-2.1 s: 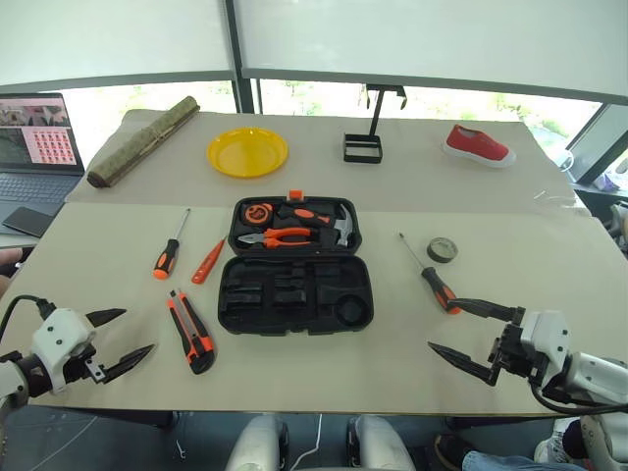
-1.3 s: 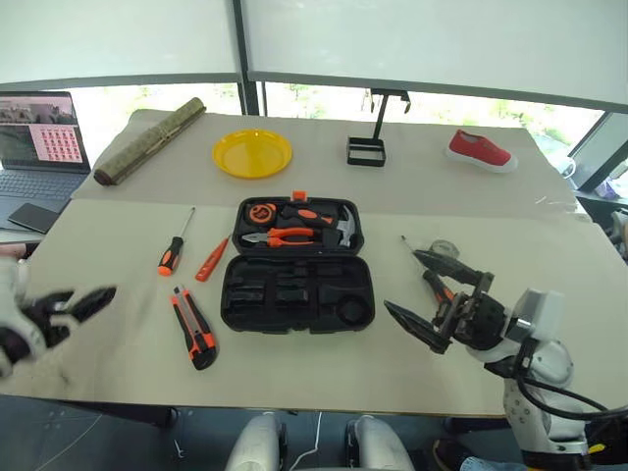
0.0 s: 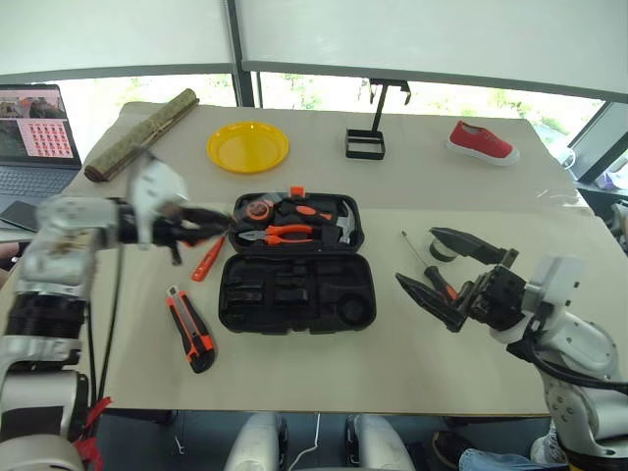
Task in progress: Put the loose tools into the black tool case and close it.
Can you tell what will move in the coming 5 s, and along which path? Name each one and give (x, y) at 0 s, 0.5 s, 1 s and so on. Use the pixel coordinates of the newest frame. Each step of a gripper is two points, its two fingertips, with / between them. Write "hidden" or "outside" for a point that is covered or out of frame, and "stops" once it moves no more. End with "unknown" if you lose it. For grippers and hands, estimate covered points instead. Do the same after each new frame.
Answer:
black and orange screwdriver: (218, 229) (259, 256) (267, 260) (275, 264) (272, 263) (273, 265) stops
black and orange screwdriver: (437, 279) (434, 277) (435, 277) (436, 277) (432, 275) (433, 278) (431, 280) (431, 280) (432, 279) (406, 279) (360, 279)
left gripper: (232, 219)/(228, 228) (272, 254)/(269, 264) (278, 257)/(277, 266) (285, 260)/(285, 269) (282, 259)/(281, 265) (283, 261)/(282, 267) (276, 261)/(277, 272) (240, 272)/(243, 310) (227, 276)/(231, 324) (222, 276)/(229, 324) (210, 286)/(220, 333)
right gripper: (430, 230)/(395, 274) (424, 233)/(390, 276) (419, 238)/(385, 281) (413, 243)/(380, 286) (406, 250)/(375, 295) (414, 281)/(386, 327) (435, 304)/(407, 344) (492, 329)/(455, 355) (481, 298)/(445, 316) (430, 270)/(406, 287) (382, 269)/(371, 288)

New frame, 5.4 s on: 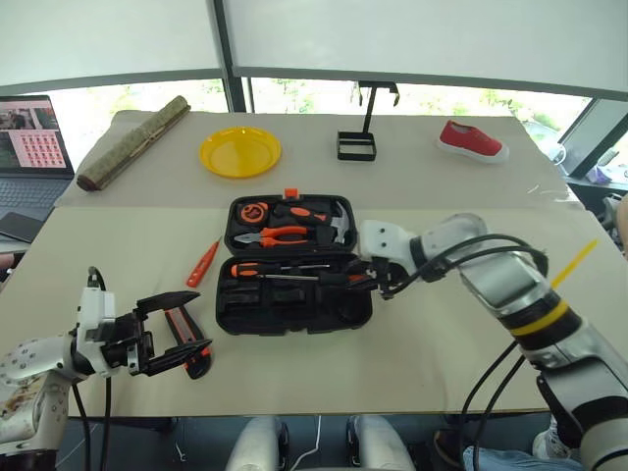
black and orange screwdriver: (271, 269) (270, 270) (268, 270) (266, 273) (262, 274) (259, 275) (262, 275) (269, 272) stops
black and orange screwdriver: (324, 279) (320, 279) (315, 280) (316, 283) (312, 282) (308, 282) (312, 283) (317, 282) stops
orange voltage tester pen: (203, 264) (202, 265) (201, 266) (199, 266) (195, 267) (191, 269) (194, 269) (202, 265) (200, 265) (197, 262) (223, 268)
black tool case: (293, 266) (292, 267) (290, 268) (287, 270) (284, 270) (280, 271) (285, 271) (290, 269) stops
left gripper: (200, 293)/(213, 340) (202, 294)/(215, 341) (204, 295)/(218, 341) (204, 293)/(218, 339) (202, 292)/(218, 336) (201, 291)/(218, 332) (121, 293)/(154, 321) (90, 304)/(129, 318) (150, 277)/(184, 289) (192, 262)/(202, 267) (216, 266)/(219, 275)
right gripper: (343, 269)/(343, 288) (335, 270)/(335, 287) (330, 270)/(330, 287) (315, 257)/(312, 282) (304, 266)/(303, 283) (294, 276)/(293, 283) (322, 251)/(317, 277) (391, 245)/(369, 286) (393, 227)/(367, 272) (389, 228)/(364, 274) (391, 250)/(369, 299)

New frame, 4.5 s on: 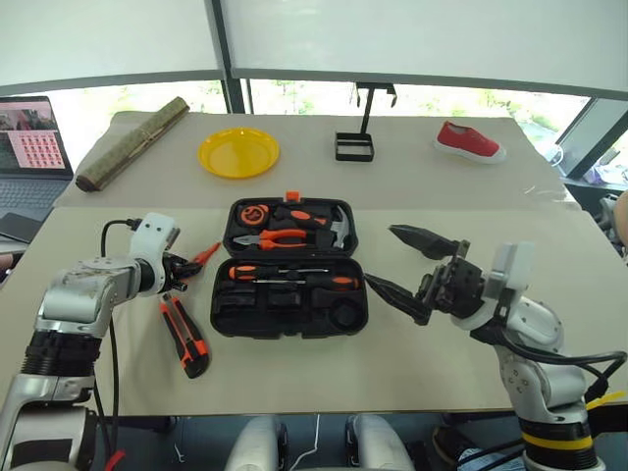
orange voltage tester pen: (197, 262) (223, 268) (263, 290) stops
left gripper: (192, 262)/(202, 267) (216, 266)/(219, 275) (254, 281)/(250, 296) (252, 283)/(247, 298) (252, 284)/(248, 298) (255, 281)/(251, 299) (257, 277)/(254, 299) (263, 267)/(262, 276) (271, 280)/(268, 287) (267, 287)/(265, 293) (160, 307)/(185, 323)
right gripper: (389, 228)/(364, 274) (391, 250)/(369, 299) (386, 275)/(370, 325) (384, 276)/(368, 325) (380, 275)/(364, 324) (377, 273)/(361, 322) (375, 272)/(358, 321) (372, 274)/(355, 323) (374, 273)/(357, 319) (375, 271)/(357, 315) (385, 279)/(369, 330)

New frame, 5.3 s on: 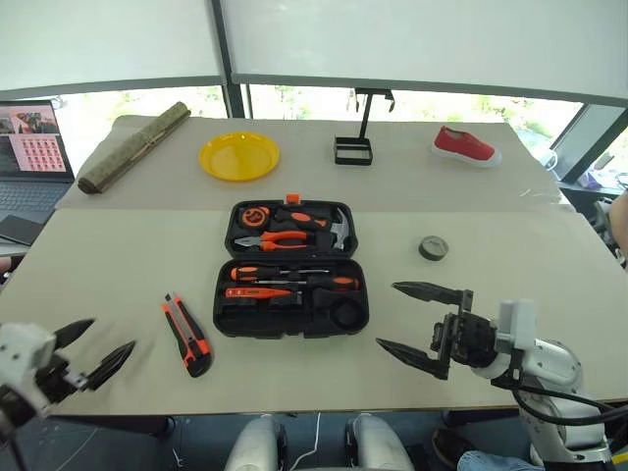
orange and black utility knife: (186, 336) (194, 331) (198, 327) (201, 323) (211, 293) (249, 298) (275, 314) (277, 314) (278, 317) stops
left gripper: (95, 319)/(136, 340) (122, 353)/(159, 361) (184, 350)/(214, 349) (189, 339)/(217, 337) (199, 299)/(219, 311) (237, 291)/(243, 318) (262, 303)/(261, 330) (264, 302)/(261, 328) (275, 282)/(272, 311) (285, 289)/(282, 305) (288, 304)/(284, 310)
right gripper: (391, 285)/(376, 339) (389, 288)/(376, 347) (384, 284)/(373, 345) (383, 280)/(372, 341) (392, 278)/(380, 337) (400, 284)/(385, 340) (403, 292)/(388, 346) (403, 296)/(388, 351) (404, 291)/(387, 343) (405, 282)/(386, 332) (405, 277)/(384, 326)

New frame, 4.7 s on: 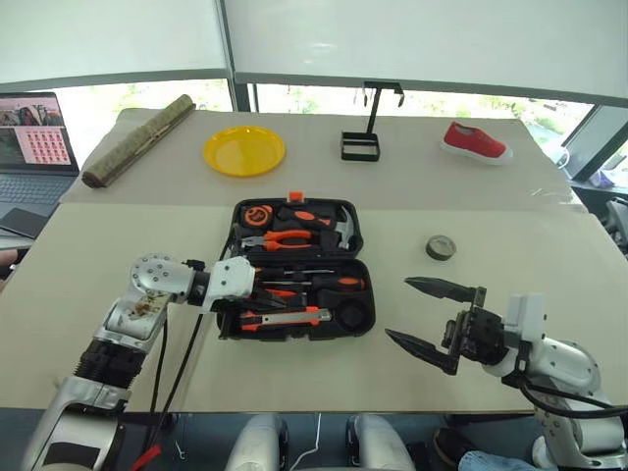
roll of black tape: (441, 247) (440, 250) (439, 251) (439, 250) (440, 251) (438, 250) (433, 247) (432, 245) (424, 241) (392, 235) (359, 305)
left gripper: (286, 302)/(283, 308) (289, 305)/(285, 311) (290, 306)/(286, 312) (263, 280)/(267, 320) (285, 304)/(284, 319) (280, 301)/(280, 315) (236, 273)/(244, 308) (232, 264)/(242, 309) (240, 273)/(247, 320) (244, 286)/(245, 339) (234, 305)/(233, 357)
right gripper: (404, 280)/(385, 330) (405, 276)/(384, 324) (402, 271)/(380, 317) (446, 285)/(419, 326) (446, 285)/(418, 326) (452, 272)/(422, 310) (469, 244)/(437, 274) (454, 232)/(428, 255) (431, 235)/(416, 249) (390, 234)/(383, 245) (357, 303)/(353, 313)

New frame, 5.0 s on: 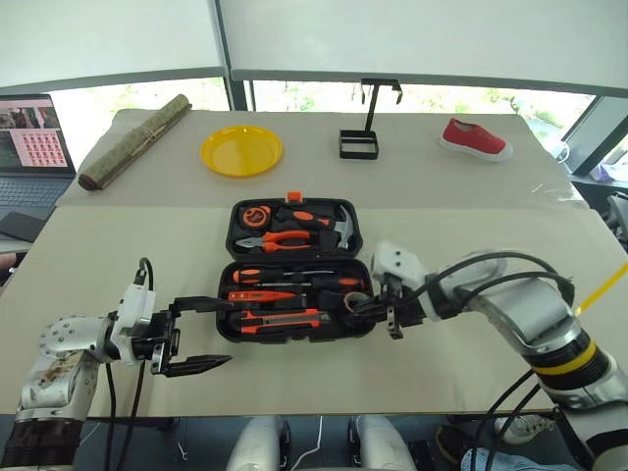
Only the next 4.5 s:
black and orange screwdriver: (274, 275) (275, 275) (274, 275) (275, 275) (277, 282) (277, 292) (274, 293) (274, 293) (274, 293) (281, 299)
black and orange screwdriver: (322, 285) (323, 285) (323, 284) (324, 285) (326, 295) (326, 307) (325, 307) (324, 306) (325, 305) (331, 309)
orange voltage tester pen: (262, 295) (263, 295) (263, 295) (263, 296) (264, 305) (263, 316) (261, 316) (260, 316) (260, 315) (269, 322)
orange and black utility knife: (279, 320) (280, 320) (279, 320) (278, 321) (279, 331) (279, 344) (277, 343) (277, 343) (278, 342) (288, 349)
roll of black tape: (359, 305) (353, 314) (353, 315) (353, 317) (356, 329) (357, 343) (355, 341) (354, 341) (356, 338) (366, 342)
black tool case: (295, 272) (296, 272) (296, 271) (296, 272) (298, 281) (298, 291) (296, 290) (295, 290) (295, 285) (305, 294)
left gripper: (234, 305)/(233, 357) (229, 296)/(231, 347) (211, 271)/(221, 299) (209, 257)/(217, 261) (228, 264)/(234, 267) (218, 263)/(233, 270) (211, 254)/(234, 265) (225, 253)/(236, 259) (225, 250)/(233, 255) (222, 267)/(228, 272)
right gripper: (357, 303)/(353, 313) (350, 310)/(347, 323) (363, 280)/(360, 306) (378, 256)/(375, 262) (369, 272)/(367, 277) (371, 271)/(366, 279) (366, 249)/(354, 258) (364, 248)/(353, 259) (363, 248)/(354, 255) (382, 259)/(375, 266)

